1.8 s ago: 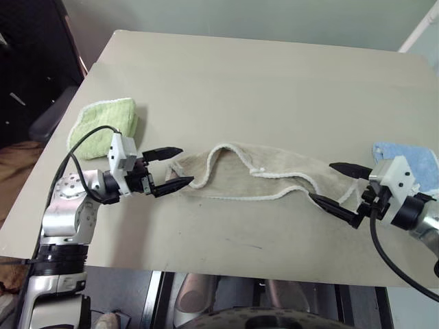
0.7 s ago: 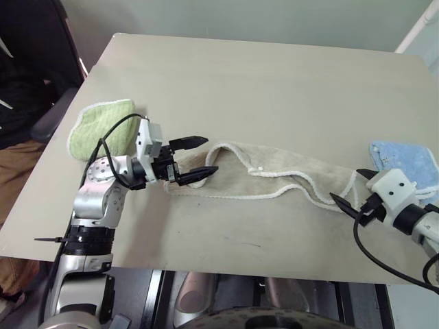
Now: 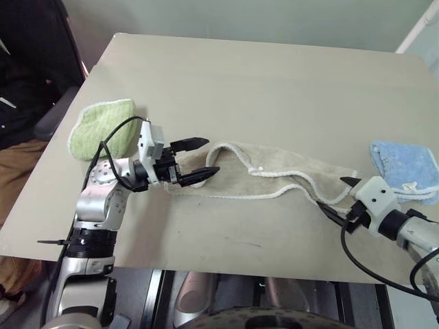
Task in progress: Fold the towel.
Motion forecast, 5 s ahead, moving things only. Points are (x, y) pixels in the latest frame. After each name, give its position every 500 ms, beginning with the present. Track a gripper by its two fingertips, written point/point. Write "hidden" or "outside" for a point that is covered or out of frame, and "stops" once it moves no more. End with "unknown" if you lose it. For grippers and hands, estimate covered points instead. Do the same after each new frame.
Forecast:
beige towel with white trim: (262, 175) (262, 175) (262, 175) (263, 175) (265, 175) (266, 175) (266, 175) (266, 174) (275, 163) (281, 151) (281, 149)
left gripper: (209, 141)/(220, 169) (210, 145)/(221, 173) (210, 147)/(220, 175) (211, 148)/(221, 176) (212, 149)/(222, 177) (213, 150)/(222, 179) (212, 149)/(223, 177) (211, 144)/(223, 172) (200, 144)/(213, 171) (201, 153)/(215, 180) (202, 156)/(219, 181)
right gripper: (340, 178)/(316, 202) (340, 174)/(316, 195) (342, 173)/(317, 194) (350, 167)/(324, 190) (357, 160)/(331, 186) (358, 154)/(334, 184) (351, 159)/(342, 176) (346, 161)/(346, 169) (356, 121)/(354, 128) (366, 83)/(361, 90) (367, 75)/(361, 83)

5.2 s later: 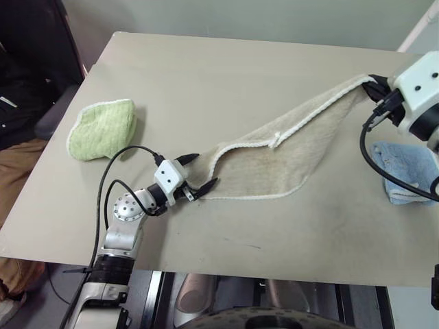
beige towel with white trim: (281, 149) (280, 150) (279, 151) (277, 150) (273, 149) (271, 149) (268, 151) (265, 154) (266, 154) (266, 153) (263, 152)
left gripper: (200, 154)/(218, 178) (199, 153)/(217, 179) (202, 160)/(218, 186) (197, 160)/(213, 184) (187, 158)/(204, 180) (180, 147)/(198, 172) (178, 150)/(193, 177) (176, 157)/(187, 186) (183, 167)/(189, 184) (183, 167)/(184, 170) (181, 138)/(183, 141)
right gripper: (367, 75)/(361, 83) (365, 79)/(359, 87) (363, 83)/(357, 92) (362, 85)/(357, 93) (361, 86)/(357, 93) (361, 86)/(357, 93) (363, 82)/(358, 90) (363, 85)/(358, 93) (364, 87)/(359, 95) (365, 88)/(360, 96) (368, 86)/(364, 94)

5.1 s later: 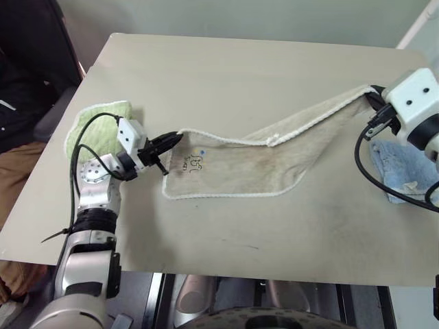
beige towel with white trim: (262, 152) (270, 108) (276, 100) (279, 92) (271, 121) (260, 163) (257, 179) (254, 176) (255, 172) (257, 171) (257, 169)
left gripper: (181, 132)/(183, 135) (165, 60)/(168, 61) (171, 58)/(174, 60) (172, 60)/(174, 62) (168, 113)/(168, 114) (157, 172)/(158, 174) (151, 187)/(151, 189) (154, 168)/(155, 170) (166, 149)/(166, 150) (173, 137)/(173, 139) (172, 132)/(175, 135)
right gripper: (369, 86)/(364, 93) (388, 79)/(383, 84) (393, 78)/(387, 83) (394, 83)/(388, 88) (379, 132)/(373, 139) (364, 203)/(360, 209) (361, 217)/(357, 223) (357, 196)/(352, 202) (357, 178)/(351, 183) (349, 171)/(343, 177) (346, 163)/(336, 174)

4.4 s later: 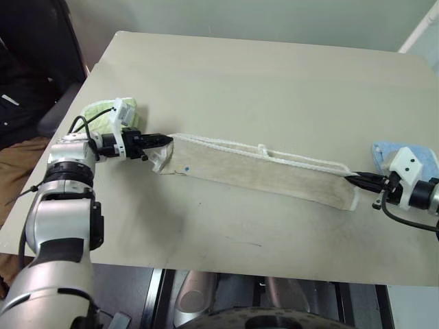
beige towel with white trim: (257, 171) (257, 169) (257, 167) (257, 165) (258, 166) (263, 169) (258, 167) (257, 166) (258, 166) (267, 170) (286, 176)
left gripper: (173, 138)/(173, 140) (172, 133)/(175, 136) (172, 128)/(177, 132) (163, 123)/(178, 131) (174, 97)/(189, 112) (213, 121)/(222, 141) (242, 139)/(251, 164) (244, 147)/(250, 175) (234, 169)/(235, 197) (233, 161)/(237, 188) (235, 157)/(239, 184)
right gripper: (349, 173)/(344, 178) (347, 164)/(337, 174) (344, 156)/(330, 171) (343, 148)/(324, 170) (381, 123)/(355, 132) (356, 182)/(351, 175) (335, 216)/(336, 199) (339, 202)/(340, 182) (344, 199)/(344, 177) (358, 203)/(355, 193) (377, 203)/(375, 195)

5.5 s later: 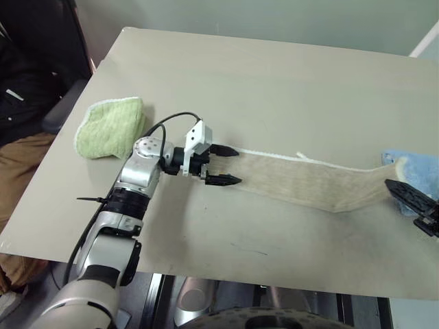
beige towel with white trim: (296, 179) (276, 173) (268, 172) (265, 172) stops
left gripper: (239, 154)/(242, 180) (241, 156)/(244, 182) (241, 154)/(245, 181) (243, 142)/(247, 168) (272, 135)/(276, 151) (292, 153)/(292, 154) (291, 173)/(292, 175) (286, 182)/(287, 185) (264, 159)/(271, 169) (242, 136)/(254, 152) (207, 138)/(212, 137)
right gripper: (388, 186)/(385, 180) (315, 178)/(312, 175) (292, 180)/(290, 178) (302, 169)/(287, 176) (313, 155)/(305, 158) (307, 163)/(306, 164) (314, 163)/(312, 164) (315, 161)/(311, 163) (313, 155)/(301, 165) (311, 149)/(290, 166) (300, 145)/(279, 165)

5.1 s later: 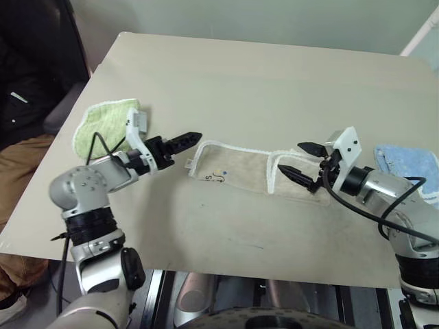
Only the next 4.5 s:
beige towel with white trim: (263, 172) (263, 172) (263, 172) (263, 172) (265, 170) (280, 166) (292, 169) (299, 174) stops
left gripper: (199, 140)/(202, 134) (178, 164)/(189, 155) (191, 171)/(204, 157) (200, 164)/(205, 159) (204, 157)/(206, 155) (235, 134)/(236, 132) (281, 153)/(283, 152) (318, 184)/(320, 183) (329, 182)/(331, 181) (307, 148)/(317, 158)
right gripper: (297, 144)/(277, 165) (292, 143)/(273, 162) (294, 147)/(274, 165) (297, 148)/(277, 165) (303, 146)/(281, 163) (326, 139)/(302, 157) (352, 144)/(324, 159) (377, 147)/(344, 161) (378, 143)/(344, 156) (359, 138)/(334, 148)

